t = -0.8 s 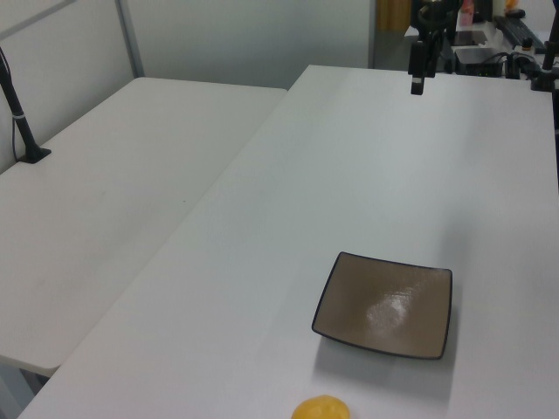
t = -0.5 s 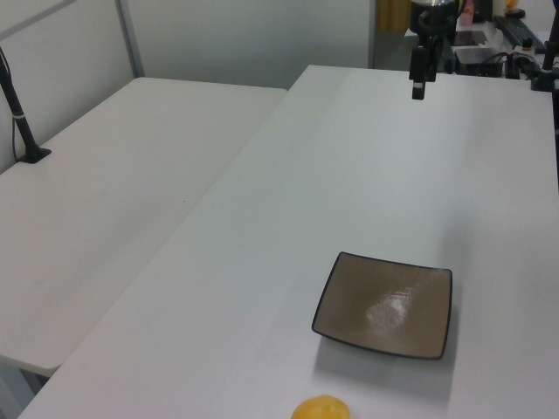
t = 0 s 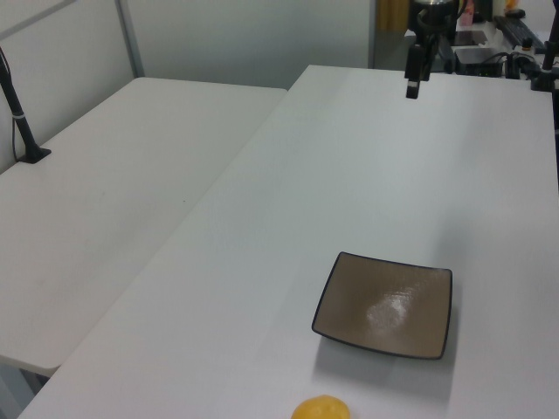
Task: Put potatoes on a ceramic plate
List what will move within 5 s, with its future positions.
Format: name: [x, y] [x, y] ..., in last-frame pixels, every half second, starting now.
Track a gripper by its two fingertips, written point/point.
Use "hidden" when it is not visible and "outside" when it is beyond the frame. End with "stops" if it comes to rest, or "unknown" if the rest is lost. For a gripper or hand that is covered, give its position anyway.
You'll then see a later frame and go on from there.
yellow potato: [321, 416] [321, 416] [321, 416] [321, 416] [321, 416] [321, 416] [315, 414] [307, 410] [293, 389] [296, 337] [342, 292]
gripper: [425, 81]/[414, 98] [392, 110]/[383, 128] [348, 154]/[343, 172] [318, 208]/[319, 230] [312, 280]/[322, 315] [303, 342]/[316, 387] [306, 376]/outside [303, 390]/outside [296, 380]/[305, 415] [286, 315]/[293, 348] [339, 275]/[349, 304]

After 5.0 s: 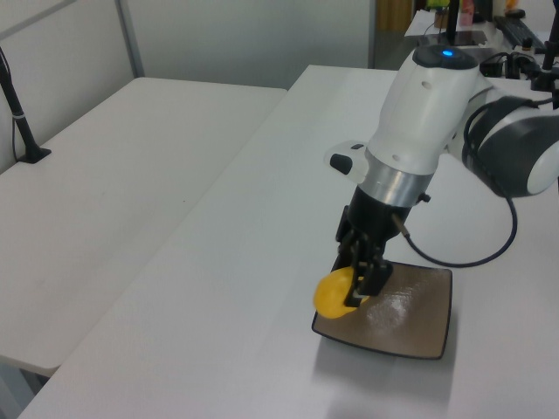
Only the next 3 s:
yellow potato: [341, 292] [366, 294] [388, 295] [377, 299] [386, 312] stops
gripper: [339, 276]/[349, 304] [370, 280]/[382, 308] [371, 269]/[386, 308] [381, 246]/[393, 284] [414, 168]/[416, 200] [420, 111]/[406, 132] [429, 76]/[417, 89]

